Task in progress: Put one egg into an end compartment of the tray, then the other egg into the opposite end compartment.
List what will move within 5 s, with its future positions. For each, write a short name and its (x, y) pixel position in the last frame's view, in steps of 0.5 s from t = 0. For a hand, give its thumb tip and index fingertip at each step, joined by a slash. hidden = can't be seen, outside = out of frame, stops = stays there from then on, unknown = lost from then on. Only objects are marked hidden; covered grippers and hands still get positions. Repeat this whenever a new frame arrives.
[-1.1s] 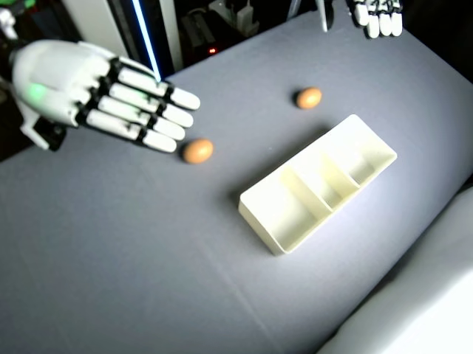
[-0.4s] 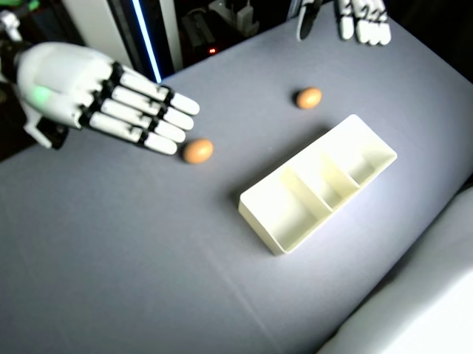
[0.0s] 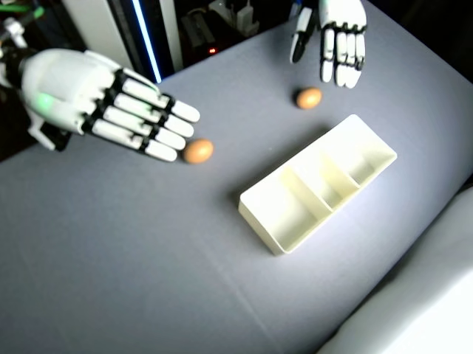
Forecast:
brown egg: (309, 98) (305, 94) (312, 88) (340, 98) (356, 130) (353, 149) (355, 154) (357, 158) (358, 161) (361, 169) (361, 169)
brown egg: (198, 151) (198, 151) (198, 151) (198, 151) (198, 151) (198, 151) hidden hidden hidden hidden (279, 226)
left robot hand: (157, 91)/(197, 117) (158, 93)/(197, 119) (158, 93)/(198, 119) (158, 94)/(198, 120) (159, 95)/(199, 121) (160, 94)/(202, 119) (185, 133)/(222, 137) (198, 139)/(219, 136) (234, 133)/(257, 131) (312, 169)/(332, 167) (307, 139)/(367, 160)
right robot hand: (294, 61)/(326, 80) (297, 82)/(309, 108) (313, 82)/(313, 104) (340, 90)/(346, 113) (348, 107)/(371, 129) (333, 93)/(378, 113) (336, 64)/(375, 74) (338, 63)/(373, 69) (336, 60)/(372, 69) (333, 63)/(364, 74) (330, 60)/(364, 72)

